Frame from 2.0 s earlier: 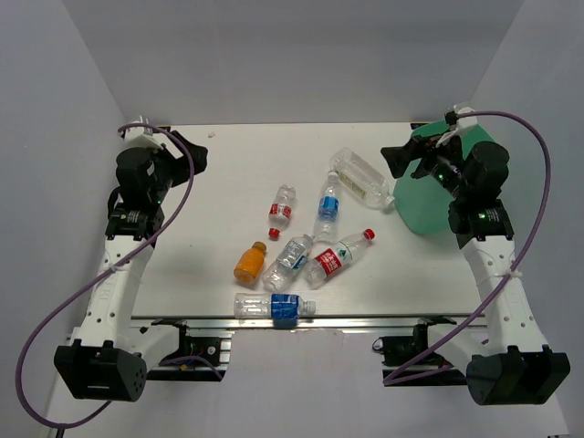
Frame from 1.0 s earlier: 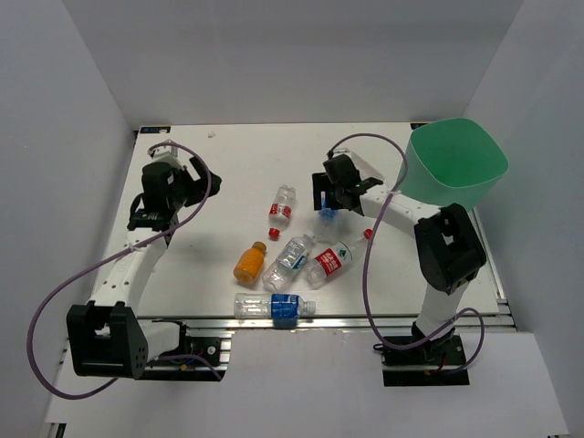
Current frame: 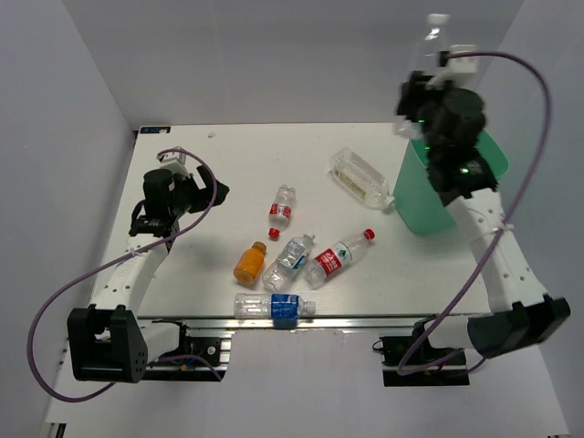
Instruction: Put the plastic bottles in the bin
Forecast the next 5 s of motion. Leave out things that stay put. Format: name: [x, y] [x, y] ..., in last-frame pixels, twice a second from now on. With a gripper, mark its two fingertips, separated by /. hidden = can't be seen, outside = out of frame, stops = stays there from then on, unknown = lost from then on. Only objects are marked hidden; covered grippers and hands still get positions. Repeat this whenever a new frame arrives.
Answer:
slim blue-label water bottle: [422, 78] [467, 125] [443, 169] [445, 168] [445, 168] [445, 168] hidden [445, 168] hidden [449, 166] [449, 166]
small red-label bottle: [281, 211] [281, 211] [281, 211] [281, 211] [281, 211] [284, 196] [414, 99] [444, 167] hidden hidden hidden
robot's left gripper: [203, 193]/[227, 188] [216, 199]/[239, 198] [261, 201]/[284, 207] [236, 202]/[263, 202] [212, 237]/[239, 226] [208, 236]/[234, 224] [213, 226]/[239, 215] [210, 210]/[237, 198] [212, 208]/[240, 199] [216, 212]/[244, 204] [214, 213]/[242, 206]
robot's right gripper: [403, 85]/[426, 85] [464, 128]/[499, 135] [437, 119]/[472, 119] [316, 168]/[343, 158] [273, 210]/[297, 206] [273, 201]/[287, 199] [421, 88]/[442, 89] [439, 131]/[472, 133] [349, 190]/[358, 158] [342, 264]/[324, 240] [342, 269]/[325, 247]

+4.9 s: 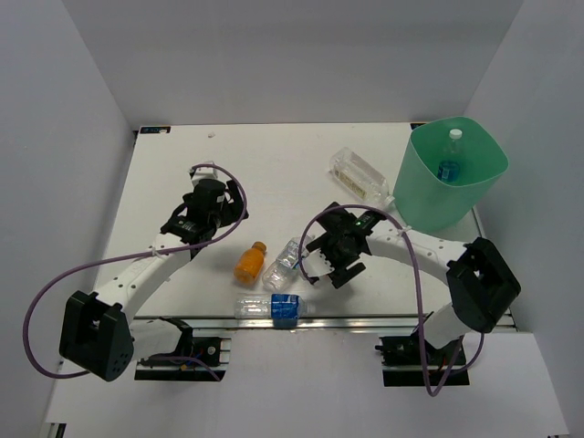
large red-label bottle: [336, 255] [329, 234] [390, 150] [438, 139] [448, 171] [448, 186] [448, 186] [448, 186] [448, 186] hidden [448, 186]
clear bottle with blue and white label: [287, 263] [287, 261] [287, 260] [287, 260] [287, 260] [287, 260] [279, 257] [276, 256] [282, 246] [378, 143] [433, 150]
orange bottle: [250, 263] [250, 263] [250, 263] [250, 263] [250, 263] [250, 263] [241, 255] [245, 243] [238, 233] [226, 229] [219, 228]
robot's left gripper: [214, 213]/[242, 206] [211, 213]/[239, 205] [202, 190]/[232, 180] [196, 188]/[226, 178] [206, 196]/[235, 188] [204, 199]/[234, 191] [205, 200]/[235, 193] [202, 202]/[232, 195] [204, 206]/[233, 199] [206, 210]/[234, 203] [191, 210]/[218, 199]
robot's right gripper: [345, 270]/[328, 247] [335, 254]/[328, 242] [363, 159]/[370, 142] [444, 96]/[471, 94] [410, 110]/[444, 100] [318, 249]/[305, 221] [291, 260]/[272, 238] [289, 268]/[271, 249] [290, 261]/[277, 243] [350, 149]/[366, 127] [428, 116]/[462, 114]

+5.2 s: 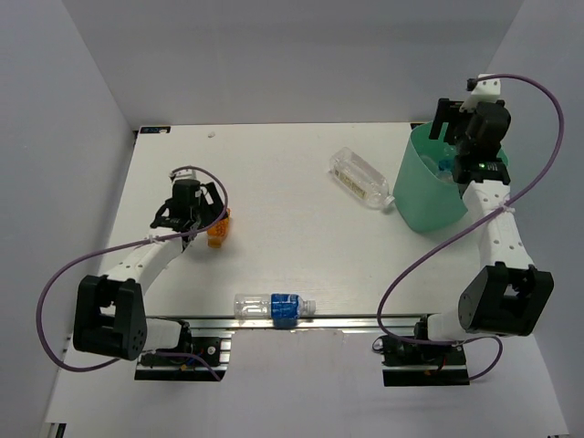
slim blue-label water bottle: [447, 166] [453, 184] [457, 189] [454, 190] [454, 190] [454, 190] hidden hidden [454, 190] stops
orange bottle: [218, 227] [221, 228] [255, 200] [278, 194] [282, 192] [312, 171] [441, 112] [446, 169] [453, 170] stops
robot's left gripper: [196, 218]/[222, 209] [213, 231]/[231, 226] [252, 197]/[268, 201] [280, 195]/[292, 208] [281, 194]/[293, 208] [266, 190]/[288, 204] [184, 170]/[213, 160] [180, 185]/[207, 172] [183, 194]/[209, 180] [184, 202]/[209, 187] [184, 202]/[209, 187]
robot's right gripper: [437, 118]/[471, 119] [423, 114]/[456, 110] [330, 155]/[347, 138] [296, 186]/[302, 174] [280, 194]/[284, 185] [304, 168]/[314, 159] [447, 97]/[475, 99] [428, 126]/[462, 121] [288, 248]/[280, 213] [274, 322]/[261, 293] [265, 309]/[264, 282]

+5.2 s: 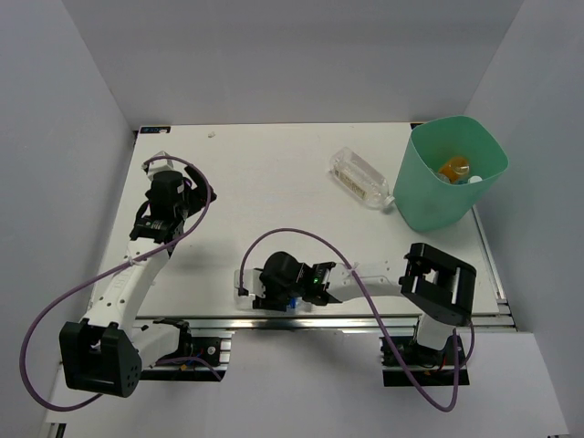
wide bottle with dark blue label: [272, 293] [372, 154] [464, 107] [466, 131] [452, 158] stops
large clear square bottle: [361, 179] [361, 179] [361, 179] [361, 179] [361, 179] [362, 178] [364, 176] [352, 171] [341, 169] [340, 170] [338, 161]
robot's left gripper: [183, 202]/[209, 187] [182, 198]/[208, 183] [186, 178]/[213, 166] [191, 171]/[219, 164] [192, 176]/[220, 170] [196, 182]/[224, 177] stops
robot's right gripper: [263, 302]/[263, 285] [307, 163]/[319, 150] [470, 82]/[493, 81] [450, 111]/[484, 112] [352, 112]/[381, 93] [355, 180]/[378, 166] [360, 188]/[383, 176] [353, 179]/[375, 167] [341, 175]/[362, 162] [356, 182]/[377, 167] [352, 197]/[368, 184]

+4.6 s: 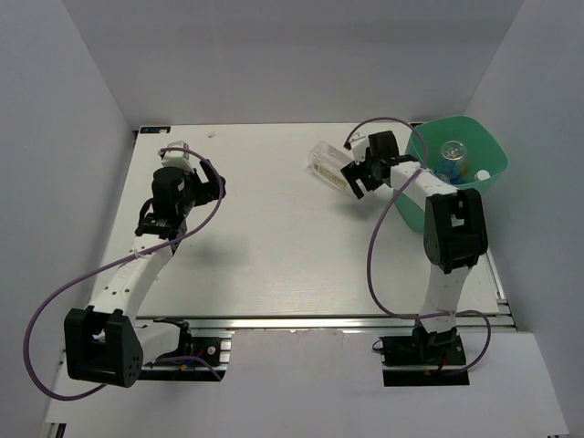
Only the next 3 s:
large clear square bottle: [340, 170] [337, 158] [357, 110] [418, 118] [450, 133] [439, 138] [436, 141]
robot's left gripper: [196, 185]/[223, 179] [195, 185]/[222, 179] [197, 185]/[224, 179] [200, 182]/[227, 179] [206, 180]/[233, 177] stops
robot's right gripper: [355, 191]/[374, 177] [354, 193]/[364, 185] [373, 132]/[387, 124] [461, 146]/[478, 140] [473, 164]/[490, 153] [469, 176]/[483, 165] [463, 181]/[492, 158]

